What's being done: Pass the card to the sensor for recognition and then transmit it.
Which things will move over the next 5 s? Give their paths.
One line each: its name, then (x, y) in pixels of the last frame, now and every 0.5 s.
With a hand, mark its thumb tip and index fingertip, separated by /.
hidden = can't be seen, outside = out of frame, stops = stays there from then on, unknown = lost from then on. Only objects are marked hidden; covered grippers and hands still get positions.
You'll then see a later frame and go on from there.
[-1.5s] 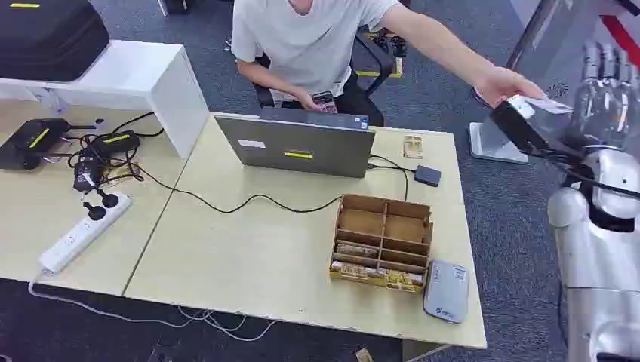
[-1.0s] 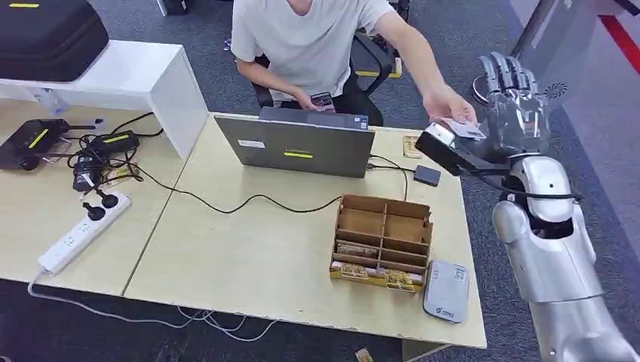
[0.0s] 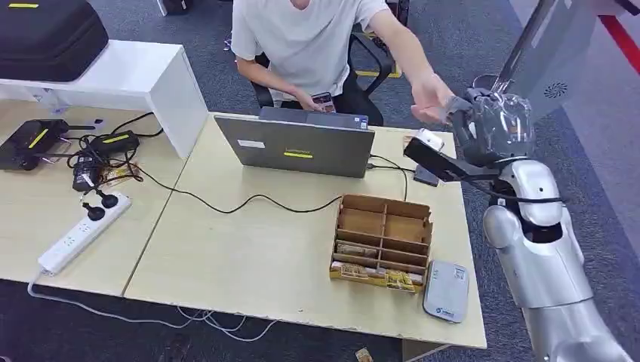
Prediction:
white ID card: (455, 107) (469, 159) (484, 210) (491, 247) (480, 262) (470, 271) (464, 249) (455, 178) (438, 124) (417, 121) (396, 118)
dark smartphone: (324, 104) (324, 103) (325, 102) (319, 103) (318, 102) (316, 103) (315, 104) stops
robot hand: (454, 112)/(460, 100) (472, 163)/(478, 153) (490, 214)/(496, 207) (497, 251)/(504, 246) (485, 266)/(489, 259) (471, 275)/(472, 266) (465, 253)/(466, 244) (459, 183)/(463, 174) (446, 143)/(454, 127) (429, 174)/(444, 139) (412, 205)/(435, 152)
human hand on the left: (323, 108)/(318, 112) (322, 105)/(317, 111) (321, 103)/(315, 110) (315, 103)/(309, 110) (314, 105)/(307, 110) (312, 106)/(305, 111) (310, 107)/(304, 111) (307, 106)/(302, 111) stops
human hand on the right: (447, 109)/(441, 119) (393, 110)/(394, 117) (340, 110)/(348, 115) (335, 110)/(339, 115) (334, 110)/(338, 115) (334, 110)/(338, 115) (362, 105)/(368, 110) (421, 104)/(423, 112) (435, 113)/(429, 127) (416, 114)/(415, 127) (397, 115)/(401, 126)

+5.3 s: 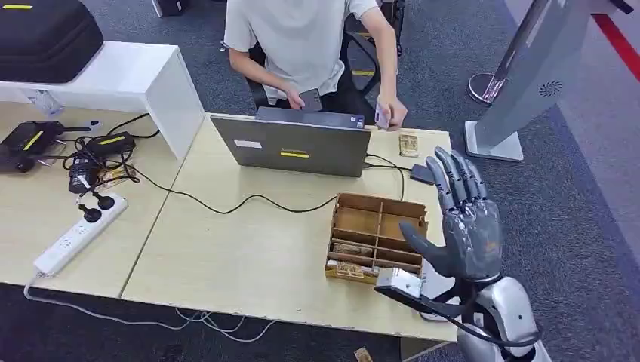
white ID card: (383, 116) (378, 143) stops
robot hand: (402, 224)/(429, 159) (408, 283)/(434, 216) (386, 308)/(398, 242) (381, 305)/(390, 243) (379, 303)/(387, 242) (381, 300)/(389, 241) (391, 295)/(399, 238) (395, 293)/(405, 236) (393, 293)/(403, 236) (392, 290)/(400, 241) (394, 279)/(401, 260)
human hand on the right: (386, 116)/(393, 126) (377, 143)/(388, 151) (377, 146)/(389, 156) (376, 139)/(385, 149) (371, 128)/(380, 141) (368, 122)/(377, 136) stops

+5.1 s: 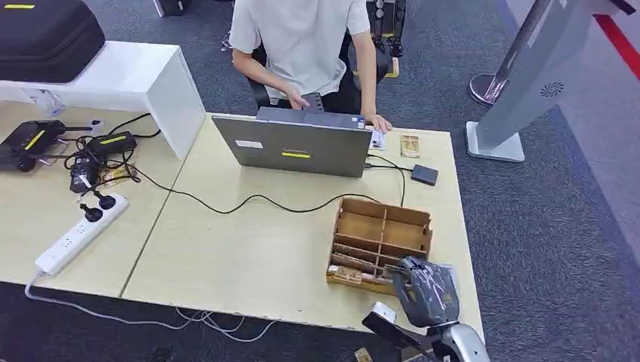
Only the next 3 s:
yellow printed card: (397, 273) (397, 271) (404, 188) (442, 80) (427, 109) (411, 138) (409, 143)
robot hand: (395, 276)/(401, 264) (397, 275)/(400, 263) (408, 187)/(411, 174) (447, 91)/(450, 70) (489, 123)/(516, 96) (531, 156)/(583, 123) (570, 268)/(617, 237)
human hand on the right: (367, 122)/(380, 132) (375, 112)/(382, 126) (400, 135)/(398, 149) (428, 88)/(425, 103) (413, 109)/(420, 122) (397, 131)/(414, 140) (397, 137)/(416, 147)

